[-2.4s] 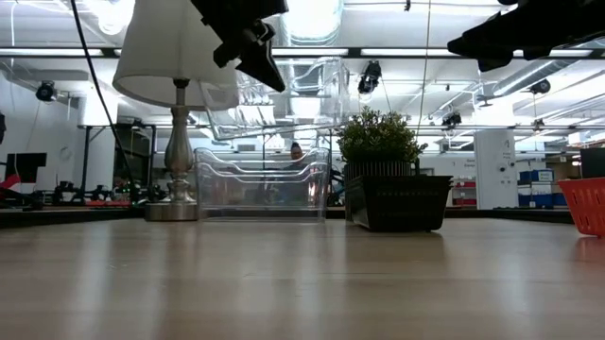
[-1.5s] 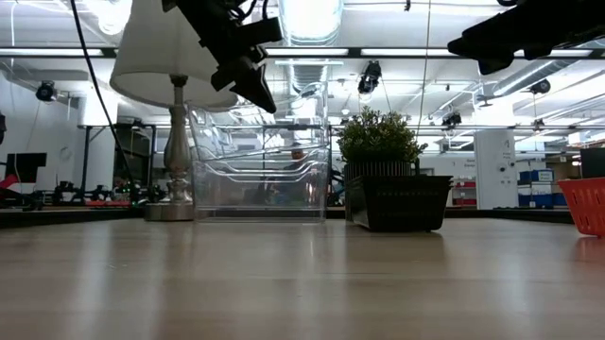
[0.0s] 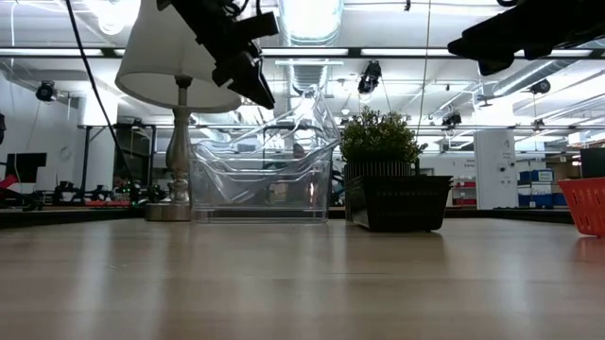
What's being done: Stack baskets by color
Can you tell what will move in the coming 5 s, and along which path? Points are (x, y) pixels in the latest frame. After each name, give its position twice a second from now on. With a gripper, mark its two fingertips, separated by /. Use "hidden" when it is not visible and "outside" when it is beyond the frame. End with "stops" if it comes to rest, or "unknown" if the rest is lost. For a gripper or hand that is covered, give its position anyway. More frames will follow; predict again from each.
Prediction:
clear plastic bin: (268, 147) (268, 147) (268, 147) (270, 144) (270, 133) (267, 123) (263, 114) (264, 112) (262, 118) (256, 123) (257, 127)
robot's left gripper: (269, 101)/(268, 106) (274, 98)/(274, 102) (278, 114)/(279, 118) (277, 121)/(277, 121) (274, 108)/(274, 108) (267, 92)/(267, 92) (260, 85)/(260, 85) (265, 84)/(265, 84) (266, 90)/(266, 90) (261, 92)/(261, 92) (260, 100)/(260, 100)

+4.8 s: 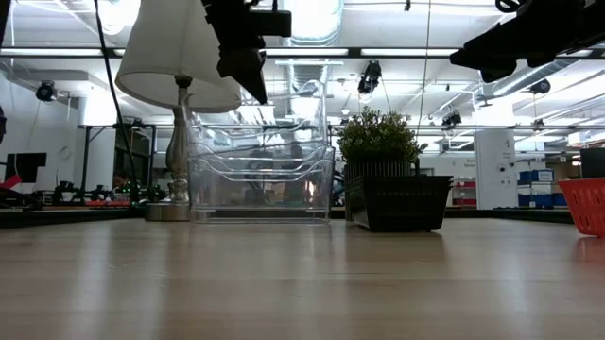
clear plastic bin: (256, 126) (257, 129) (262, 145) (262, 168) stops
orange slotted basket: (588, 206) (588, 206) (588, 206) (588, 206) (588, 206) (588, 206) (588, 206) (588, 206) (588, 206) (588, 206) (580, 183)
robot's left gripper: (260, 97)/(260, 97) (261, 101)/(261, 101) (262, 99)/(262, 102) (268, 102)/(268, 105) (286, 104)/(284, 106) (298, 76)/(297, 75) (279, 76)/(279, 74) (278, 76)/(278, 76) (279, 75)/(278, 76) (279, 75)/(278, 76) (282, 69)/(282, 69)
robot's right gripper: (466, 46)/(454, 55) (466, 46)/(454, 55) (466, 46)/(454, 55) (466, 46)/(454, 55) (466, 47)/(454, 56) (464, 35)/(451, 47) (436, 37)/(429, 49) (530, 103)/(535, 119) outside outside outside

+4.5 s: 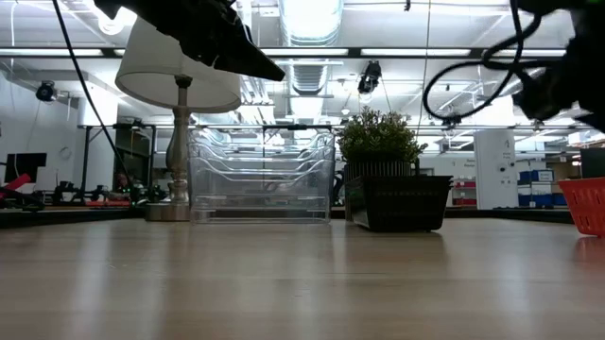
orange slotted basket: (588, 206) (580, 183) (521, 138) (430, 94) (413, 98) (407, 95) (403, 94) (401, 98) (398, 103) (397, 113) (386, 139)
robot's left gripper: (279, 75)/(278, 76) (282, 69)/(282, 69) (294, 35)/(292, 31) outside (329, 12)/outside (349, 19)/(334, 1) (349, 36)/(338, 21) (346, 47)/(336, 34) (339, 51)/(335, 47) (336, 45)/(336, 45) (328, 61)/(328, 61)
robot's right gripper: outside outside (581, 108)/(581, 108) (471, 115)/(471, 115) (468, 124)/(468, 124) (462, 119)/(462, 119) (460, 120)/(460, 120) (460, 120)/(460, 120) (450, 123)/(450, 123) (453, 124)/(442, 123) (463, 83)/(434, 84)

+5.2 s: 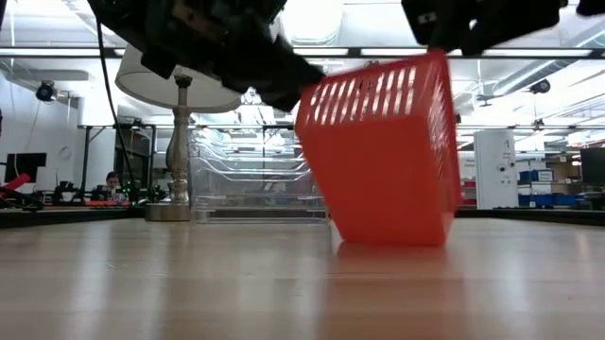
orange slotted basket: (381, 149) (360, 199) (356, 204) (353, 206) (324, 176) (245, 83) (178, 41) (122, 44) (66, 48) hidden hidden
robot's left gripper: (316, 81)/(316, 81) (296, 117)/(292, 115) (313, 105)/(305, 100) (328, 153)/(312, 149) (335, 173)/(333, 173) outside outside outside outside outside outside
robot's right gripper: (463, 52)/(436, 56) (461, 22)/(444, 28) (455, 5)/(448, 8) (475, 14)/(467, 17) (480, 20)/(471, 22) (477, 17)/(469, 18) (473, 9)/(465, 11) outside/(459, 1) (468, 9)/(459, 10) outside outside

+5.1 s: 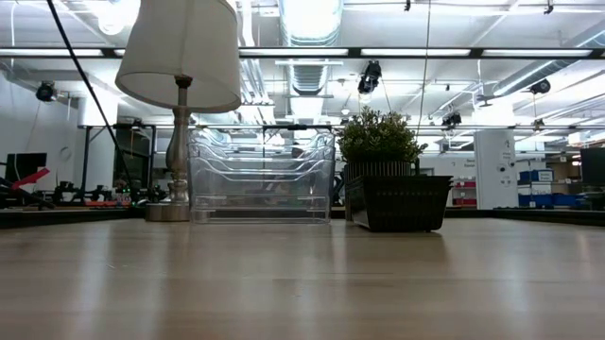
robot's left gripper: outside outside outside outside outside (84, 8)/(74, 6) (147, 15)/(135, 12) (160, 72)/(153, 72) (135, 58)/(131, 58) (126, 73)/(123, 73) (128, 74)/(125, 74)
robot's right gripper: outside outside outside (359, 18)/(359, 18) (370, 28)/(370, 28) (394, 69)/(394, 69) (404, 75)/(404, 75) (446, 55)/(446, 55) (462, 63)/(462, 63) (476, 82)/(476, 82) (468, 103)/(468, 103)

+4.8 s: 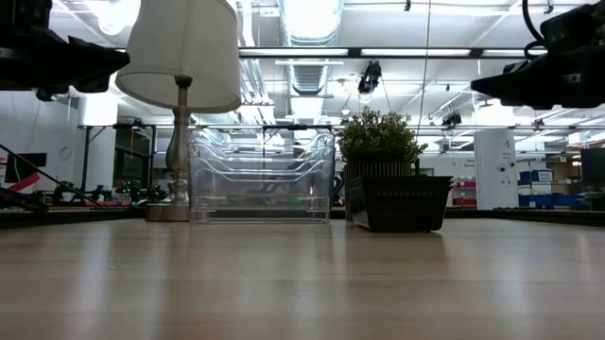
robot's left gripper: (126, 68)/(123, 68) (129, 81)/(126, 81) (129, 91)/(126, 92) (130, 100)/(126, 101) (130, 106)/(126, 107) stops

